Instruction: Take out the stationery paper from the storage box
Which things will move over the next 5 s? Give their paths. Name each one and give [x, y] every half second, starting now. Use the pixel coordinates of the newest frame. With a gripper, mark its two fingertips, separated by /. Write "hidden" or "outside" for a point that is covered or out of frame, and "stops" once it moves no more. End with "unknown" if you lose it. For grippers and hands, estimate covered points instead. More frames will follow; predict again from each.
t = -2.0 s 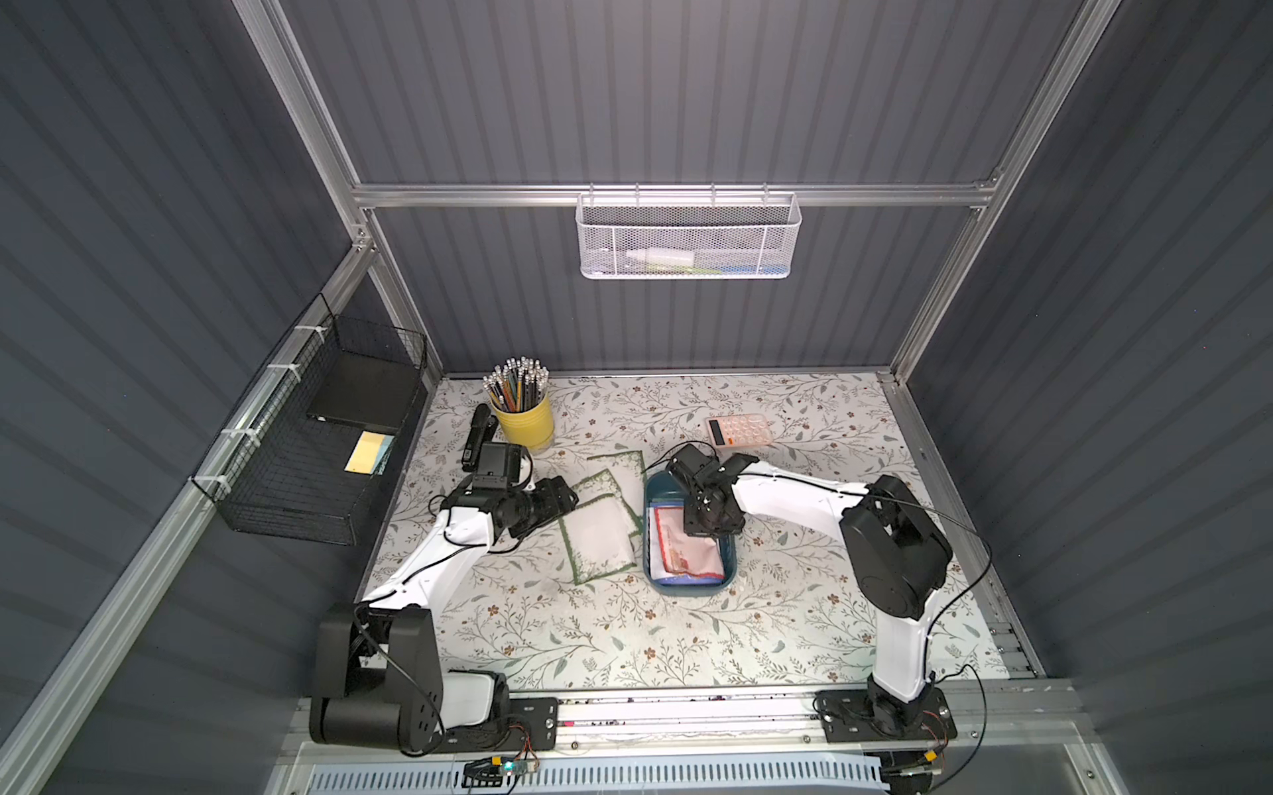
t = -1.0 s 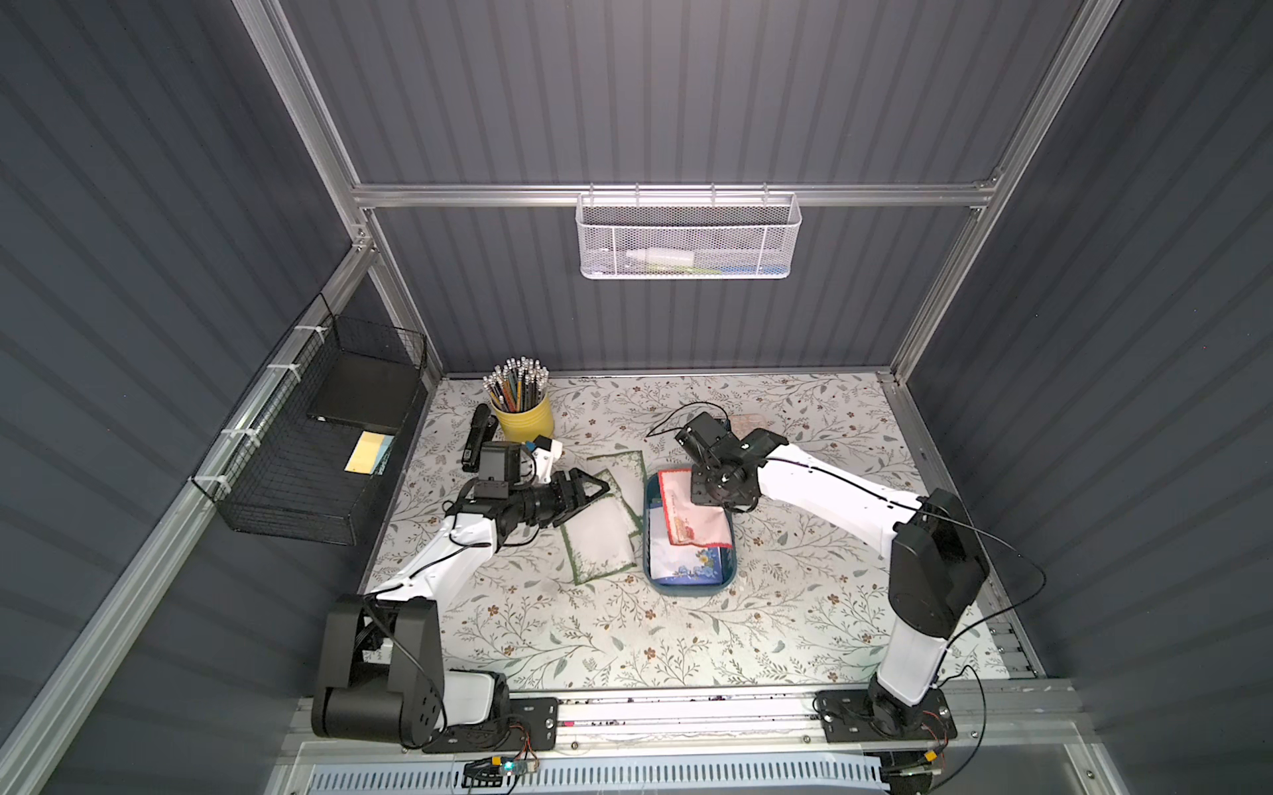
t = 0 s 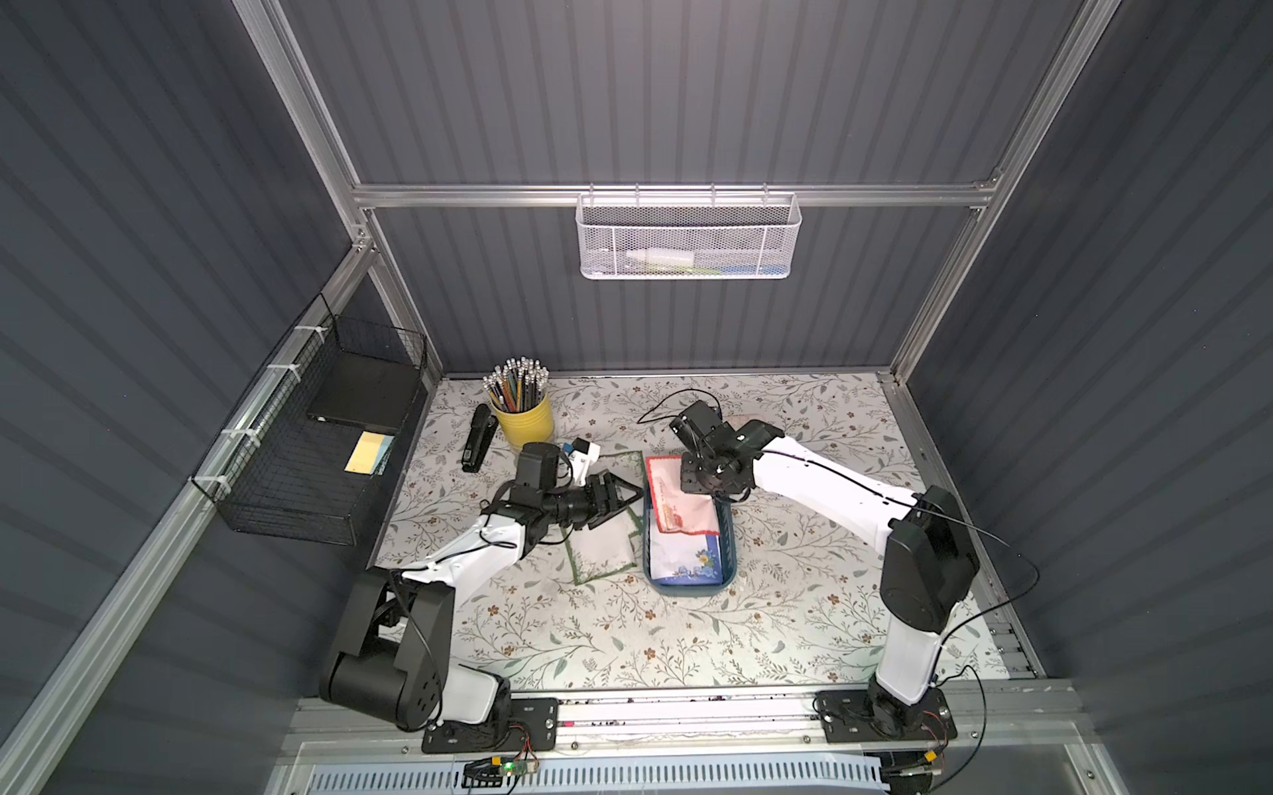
red-bordered pink paper: [682, 495] [676, 493] [666, 493] [662, 499] [647, 480] [601, 487] [577, 511] [578, 530] stops
robot's left gripper: [628, 505]/[643, 493] [635, 507]/[650, 496] [643, 507]/[653, 499] [650, 500]/[651, 500] [642, 494]/[642, 494] [583, 486]/[584, 486] [565, 515]/[565, 515] [550, 535]/[570, 524] [524, 495]/[553, 483] [524, 467]/[550, 454] [552, 449]/[579, 439]
robot's right gripper: [698, 480]/[702, 481] [690, 480]/[694, 480] [682, 479]/[686, 479] [677, 483]/[680, 483] [672, 477]/[691, 478] [685, 490]/[704, 491] [686, 492]/[708, 494] [696, 475]/[724, 479] [735, 448]/[735, 449] [672, 471]/[699, 474] [660, 507]/[696, 508]

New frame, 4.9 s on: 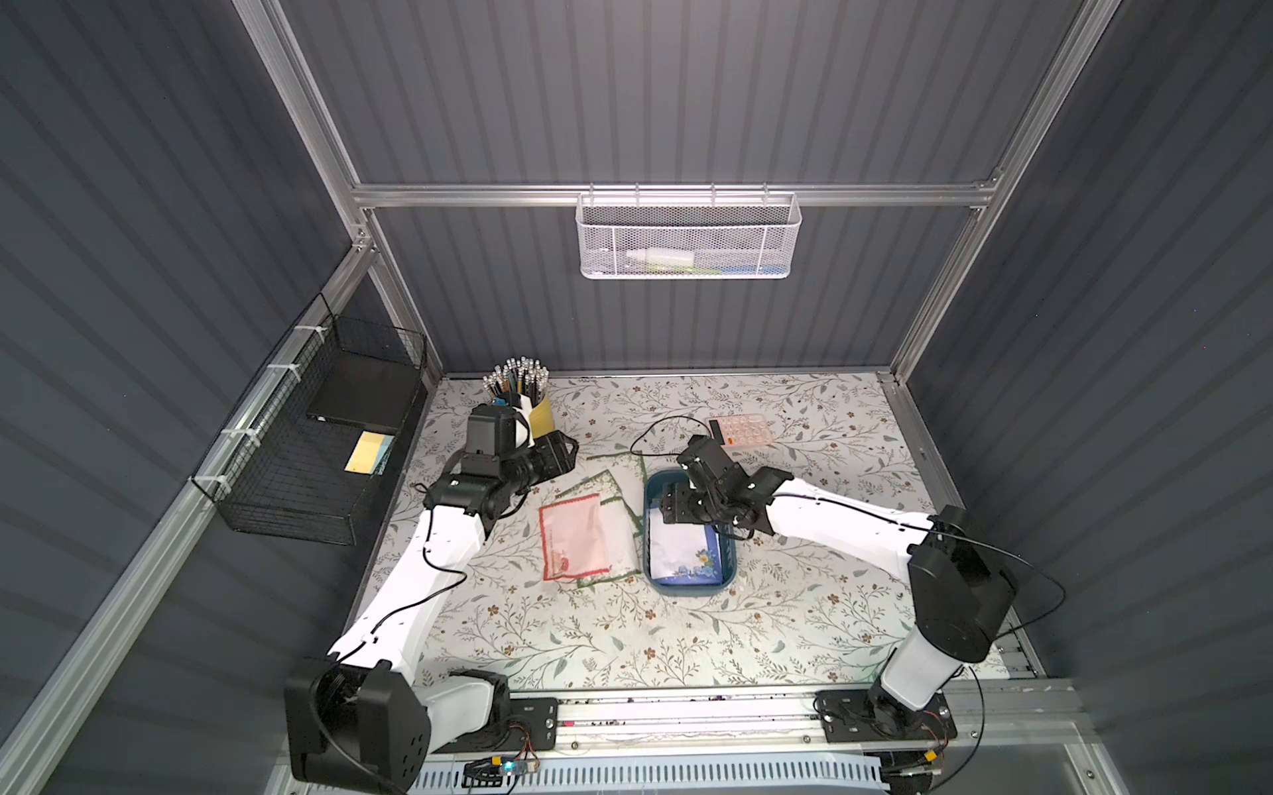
teal storage box: [688, 531] [688, 531] [691, 531] [693, 531] [693, 530] [685, 529] [683, 528] [708, 526] [733, 523] stops
blue-bordered paper: [686, 541] [686, 541] [689, 541] [690, 540] [686, 538] [676, 535] [674, 533] [700, 534] [727, 534] stops
blue-bordered paper: hidden hidden hidden hidden [688, 546] [679, 545] [677, 544] [703, 542] [729, 539] stops
robot's left gripper: [550, 455]/[577, 444] [515, 419]/[545, 408] [549, 397]/[590, 398] [587, 388]/[627, 401] [602, 408]/[638, 421] [603, 408]/[640, 422] [606, 410]/[642, 425] [623, 427]/[655, 442] stops
robot's right gripper: [660, 505]/[695, 506] [668, 517]/[706, 519] [670, 524]/[710, 526] [673, 529]/[714, 530] [681, 532]/[709, 532] [684, 529]/[689, 529] [695, 529]/[695, 529] [733, 521]/[733, 521] [723, 502]/[748, 508] [719, 505]/[762, 511] [720, 501]/[765, 509]

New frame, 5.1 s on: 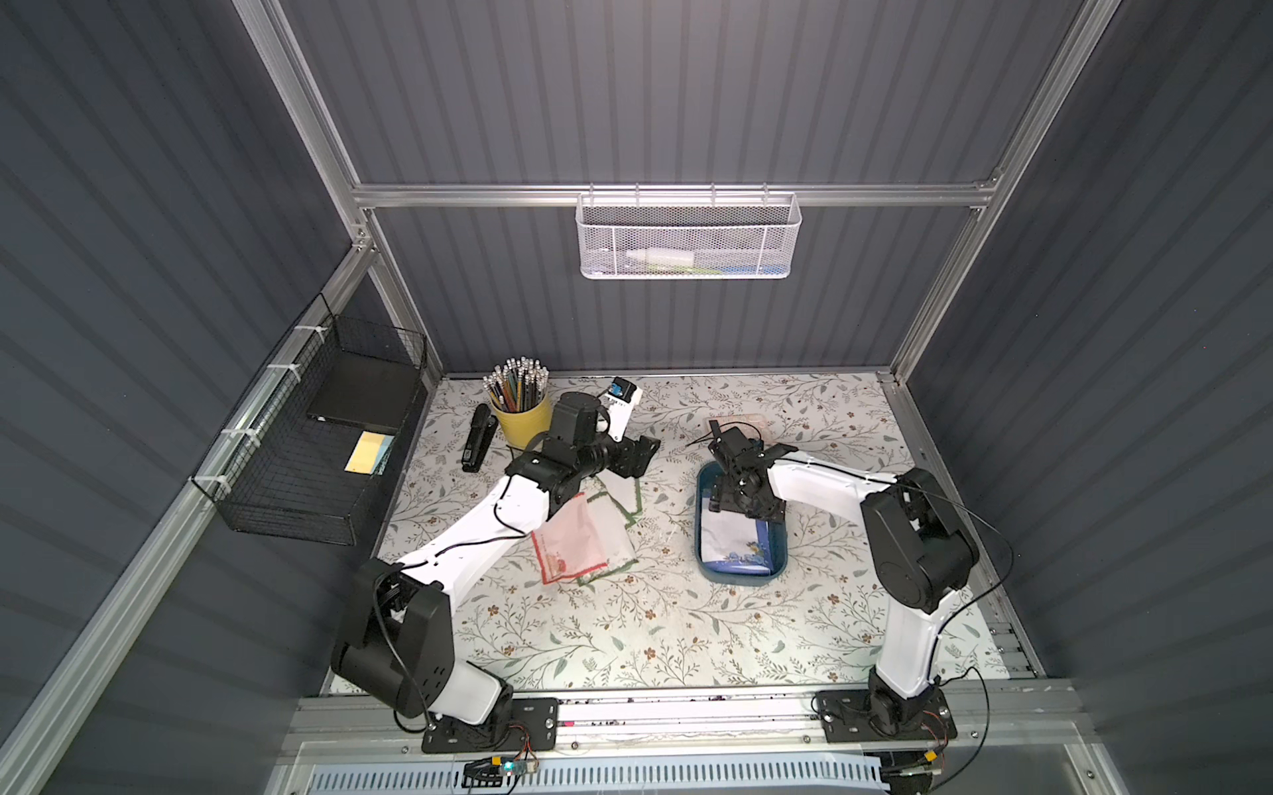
robot's right gripper: [721, 504]/[765, 512] [721, 508]/[762, 516] [736, 508]/[750, 511] [740, 508]/[740, 508] [744, 506]/[744, 506] [735, 493]/[756, 497] [723, 495]/[762, 501] [728, 493]/[771, 499] [729, 499]/[772, 507] [730, 501]/[758, 508] [744, 506]/[758, 509]

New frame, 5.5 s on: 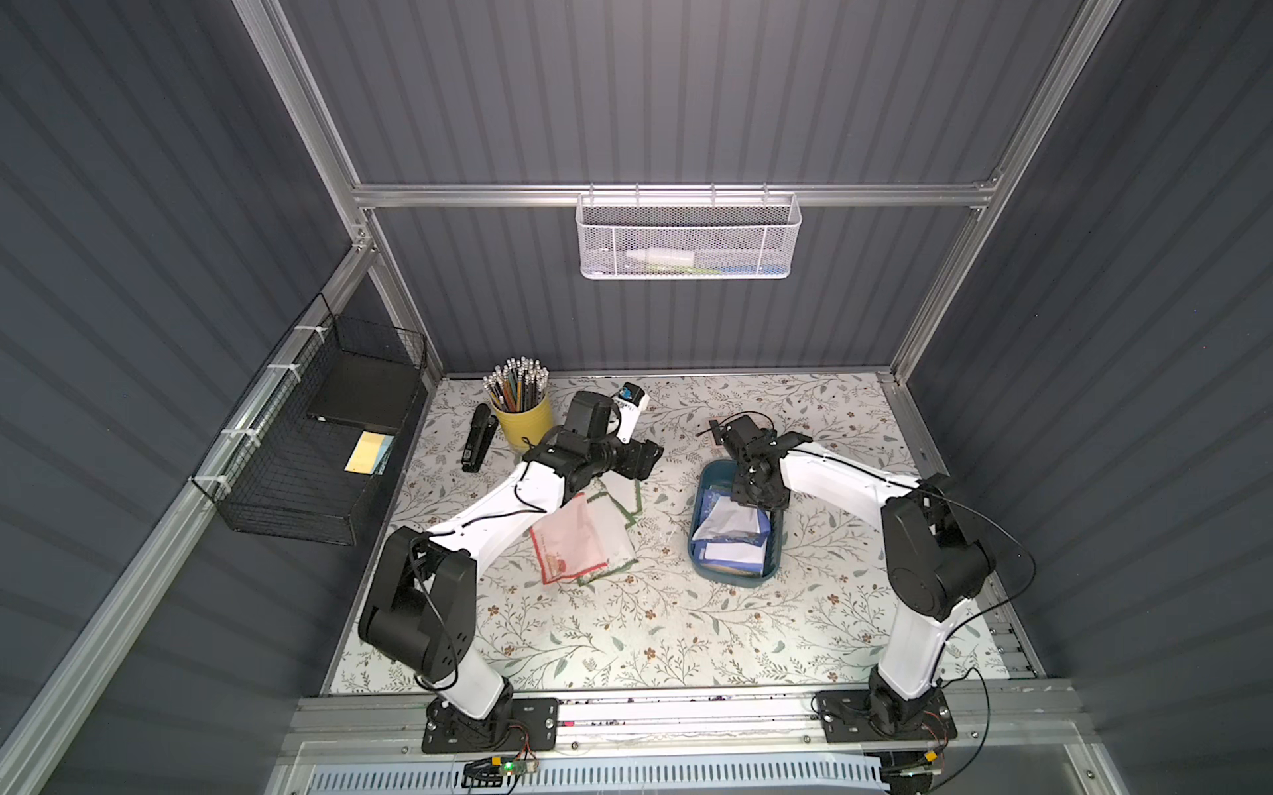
blue-bordered paper: [732, 519] [735, 509] [739, 505] [744, 499] [750, 499] [750, 495] [742, 497] [731, 482] [683, 433] [653, 423] [658, 442]
robot's left gripper: [631, 437]/[662, 452] [644, 447]/[673, 462] [673, 460]/[694, 474] [693, 486]/[705, 493] [702, 492]/[714, 493] [719, 499]/[732, 499] [726, 494]/[729, 494] [725, 480]/[725, 480] [655, 425]/[656, 425] [643, 430]/[643, 430] [645, 442]/[645, 442]
robot's right gripper: [750, 498]/[763, 501] [759, 491]/[762, 491] [764, 488]/[768, 489] [769, 478]/[772, 479] [774, 476]/[778, 477] [771, 473]/[775, 474] [764, 473]/[767, 474] [751, 469]/[779, 478] [756, 472]/[786, 483] [757, 478]/[789, 488] [765, 486]/[799, 498]

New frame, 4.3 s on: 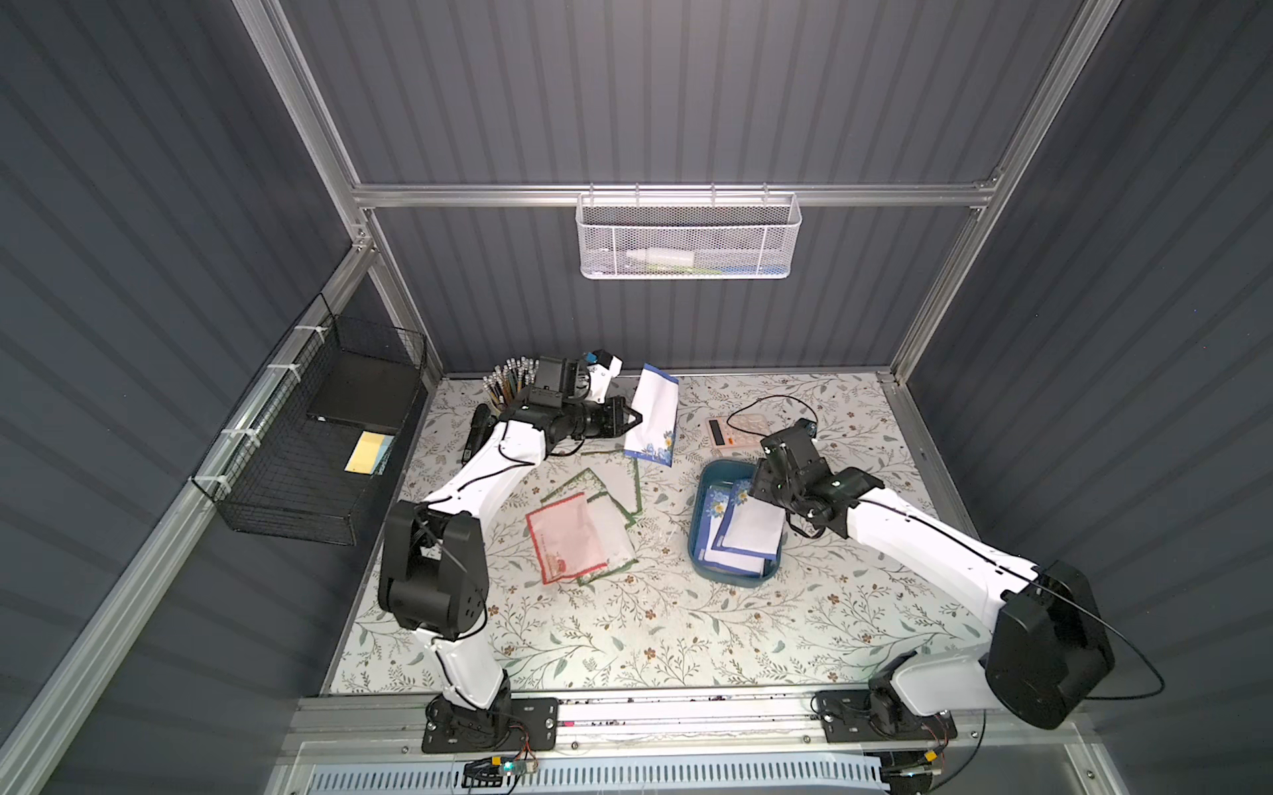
blue-bordered paper: [650, 415] [656, 434] [662, 447] stops
blue-bordered paper: [750, 521] [750, 519] [750, 519] [750, 519] [750, 518] [750, 517] [751, 517] [766, 503] [776, 480] [773, 452] [763, 426]
robot's left gripper: [641, 419]/[641, 419] [645, 433]/[645, 433] [629, 442]/[645, 439] [592, 418]/[616, 413] [583, 413]/[608, 408] [582, 425]/[607, 420] [583, 430]/[607, 426] [600, 428]/[627, 424] [642, 429]/[659, 429] [657, 431]/[663, 432] [673, 460]/[670, 444]
robot's right gripper: [755, 476]/[786, 486] [761, 483]/[793, 494] [774, 502]/[810, 516] [776, 499]/[809, 514] [780, 502]/[803, 513] [783, 502]/[789, 504] [784, 501]/[785, 501] [785, 470]/[785, 470] [785, 453]/[785, 453] [787, 421]/[787, 421] [776, 390]/[777, 390]

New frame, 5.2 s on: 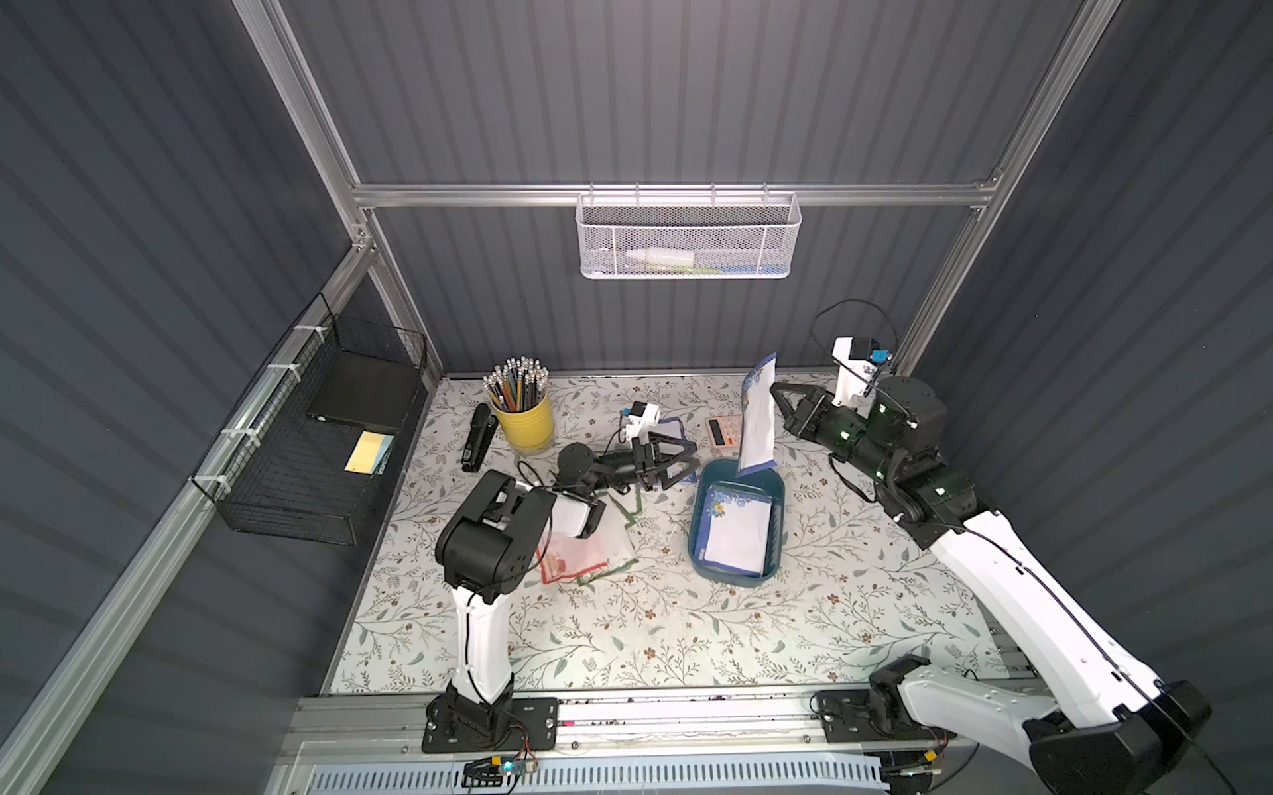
blue-bordered paper: [758, 415] [752, 413] [752, 414] [751, 418] [748, 424] [746, 431] [738, 415] [701, 364] [650, 424] [665, 475] [670, 487]
robot's left gripper: [698, 461]/[694, 446] [712, 446]/[707, 432] [746, 437]/[740, 424] [747, 430]/[742, 419] [747, 423]/[742, 414] [743, 425]/[742, 425] [724, 409]/[724, 409] [690, 348]/[691, 349] [642, 413]/[643, 413] [648, 443]/[649, 444] [634, 444]/[652, 444]
robot's right gripper: [773, 388]/[773, 388] [767, 385]/[767, 385] [764, 385]/[764, 385] [767, 390]/[767, 390] [772, 398]/[772, 398] [772, 401]/[772, 401] [767, 400]/[784, 408] [766, 404]/[785, 413] [758, 411]/[777, 421] [748, 425]/[768, 435] [743, 434]/[765, 445]

